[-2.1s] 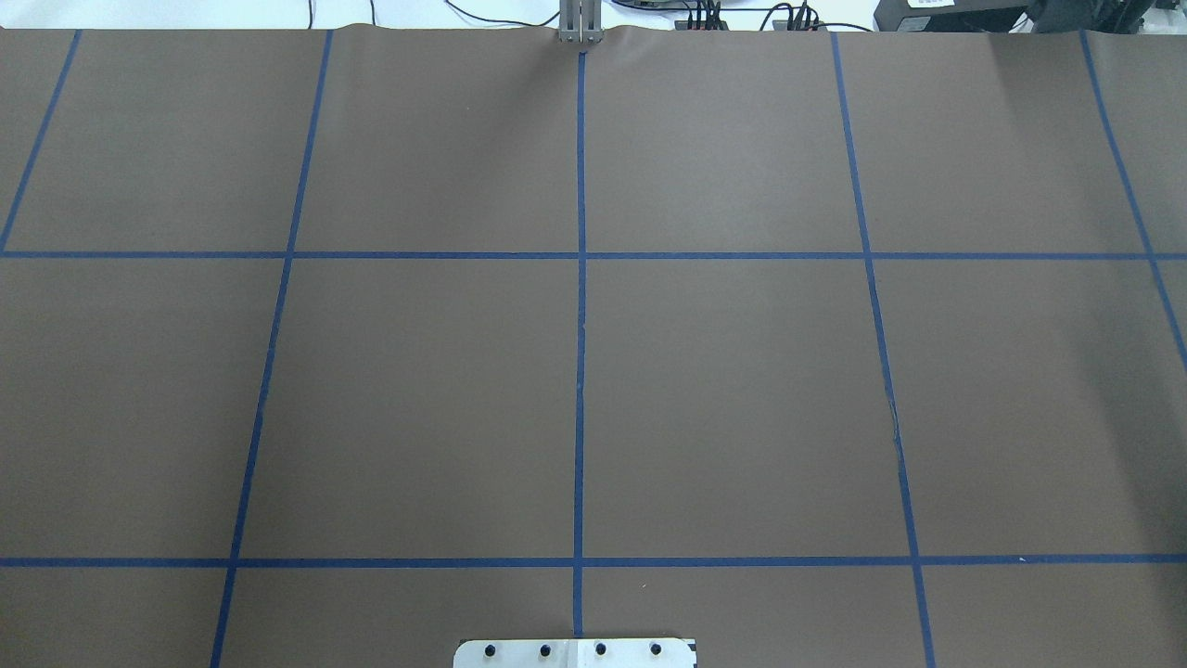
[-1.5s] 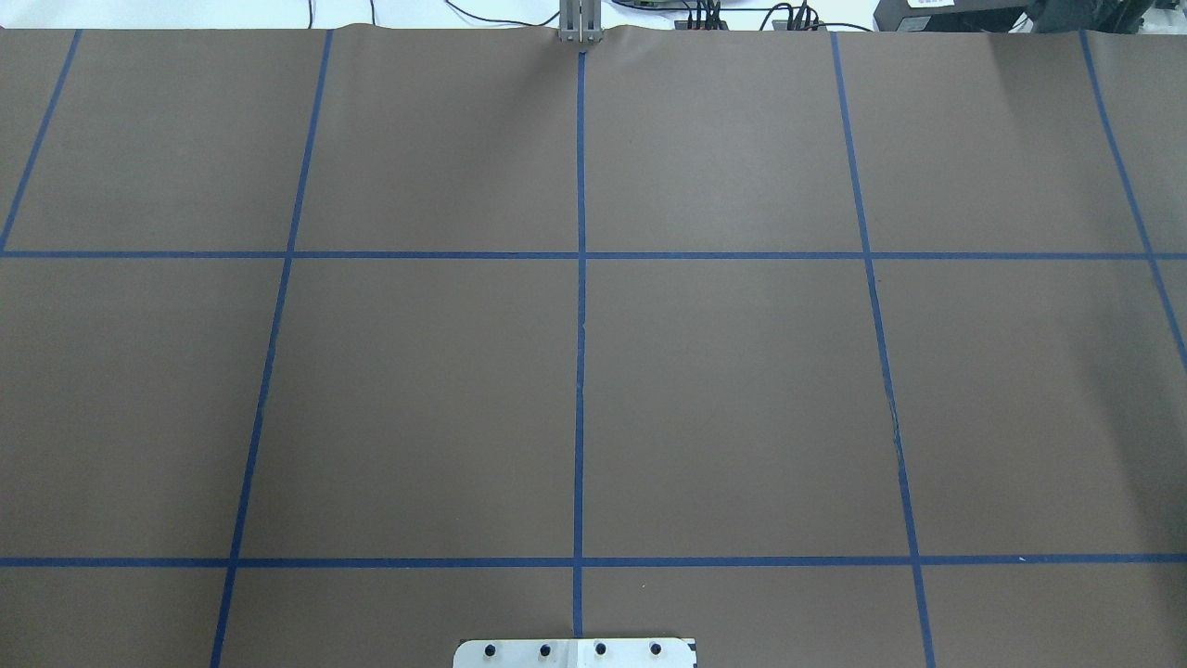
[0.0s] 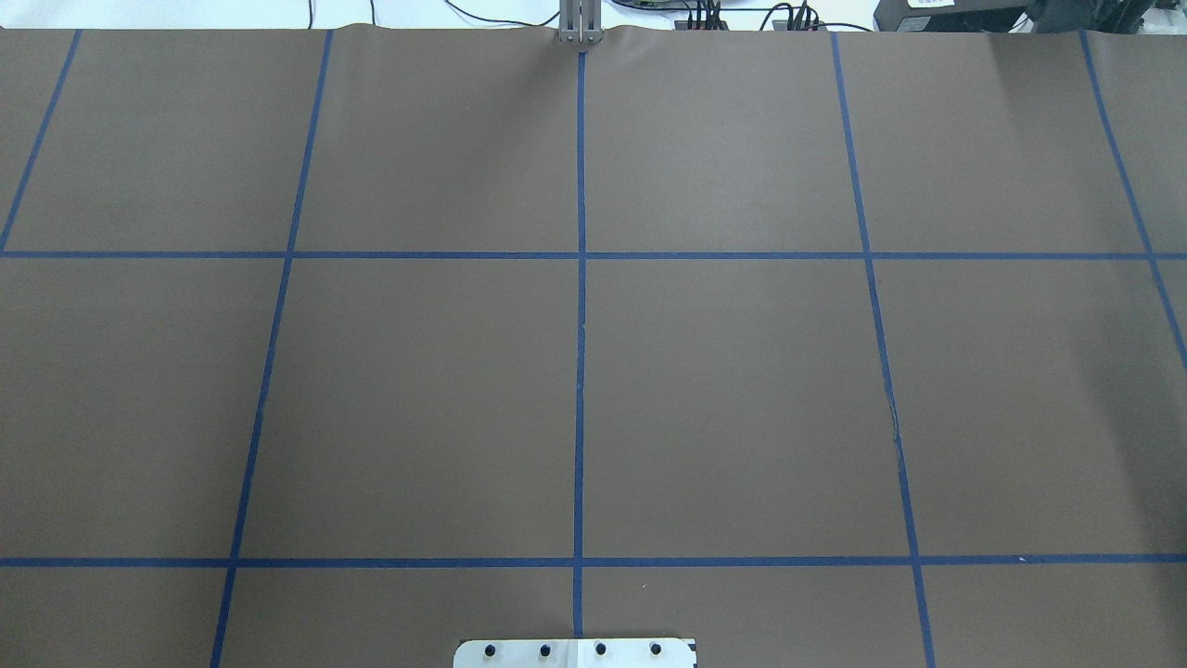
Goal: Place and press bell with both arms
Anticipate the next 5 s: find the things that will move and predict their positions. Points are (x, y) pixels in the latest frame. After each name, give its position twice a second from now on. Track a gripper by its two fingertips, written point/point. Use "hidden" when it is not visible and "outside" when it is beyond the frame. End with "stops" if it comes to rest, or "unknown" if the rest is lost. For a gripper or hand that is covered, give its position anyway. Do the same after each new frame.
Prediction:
light blue bell: hidden hidden hidden hidden hidden hidden (134, 338) (215, 337) (362, 335) (508, 333) (583, 332)
robot's left gripper: outside outside outside outside outside outside (12, 389)/(58, 378) (266, 318)/(314, 307) (492, 295)/(541, 287) (556, 334)/(604, 330) (559, 340)/(606, 336)

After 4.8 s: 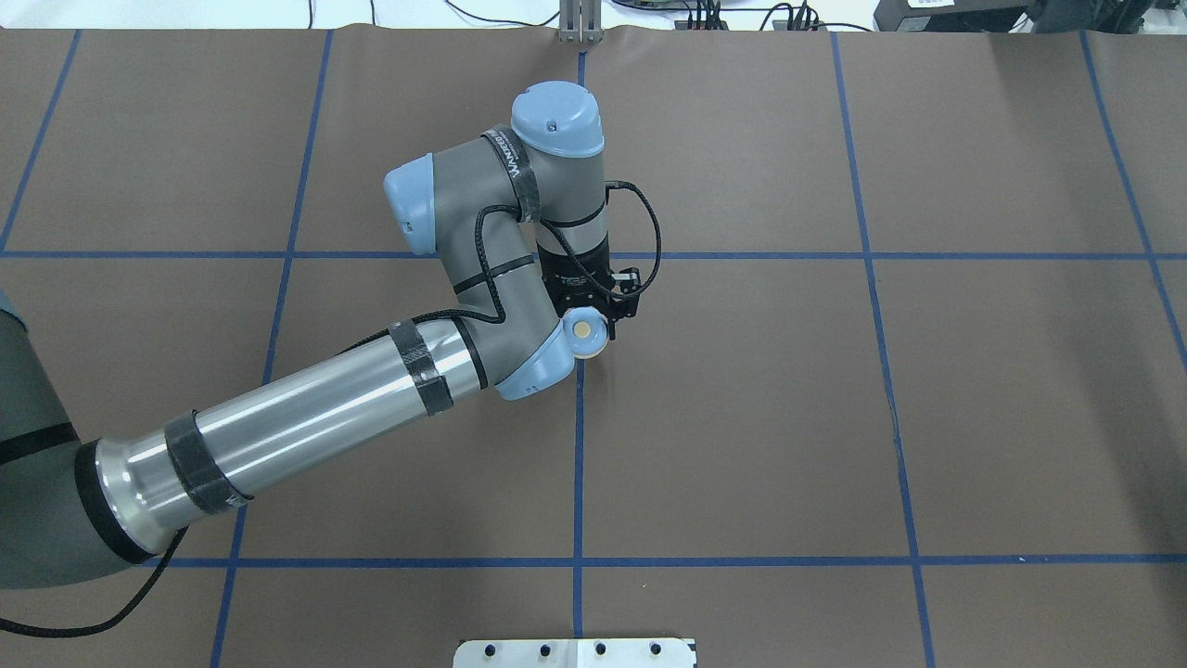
robot's left gripper: (560, 339)/(608, 335) (556, 341)/(605, 336) (549, 329)/(616, 322) (500, 274)/(570, 262) (340, 283)/(408, 276) (266, 291)/(334, 287) (259, 296)/(328, 292) (260, 297)/(328, 293) (261, 298)/(329, 295) (262, 298)/(331, 294) (246, 291)/(315, 288)
robot's right gripper: outside outside outside (989, 223)/(1054, 218) (712, 270)/(780, 278) (599, 302)/(628, 308) (574, 307)/(574, 307) (572, 317)/(572, 317) (579, 325)/(579, 325) (581, 312)/(581, 312) (687, 297)/(687, 297)

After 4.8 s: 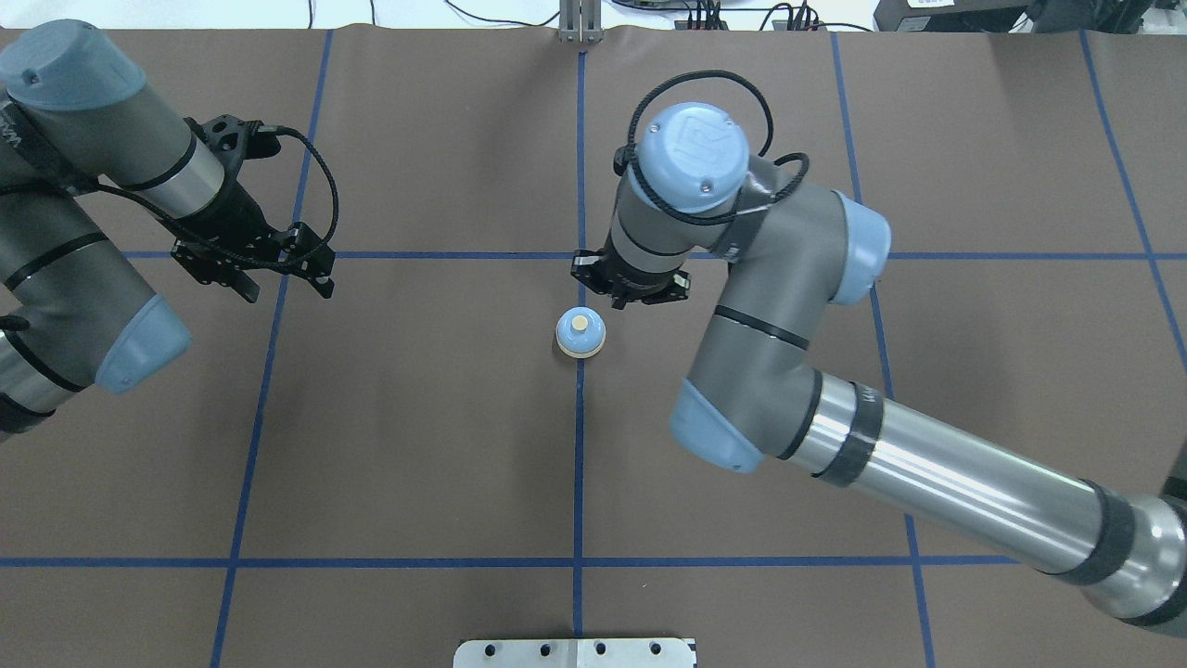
robot's left gripper: (260, 296)/(328, 293) (194, 287)/(264, 283) (7, 277)/(78, 283) outside outside outside outside outside outside outside outside
robot's right gripper: (616, 303)/(616, 303) (786, 288)/(787, 288) (1002, 252)/(1058, 246) outside outside outside outside outside outside outside outside

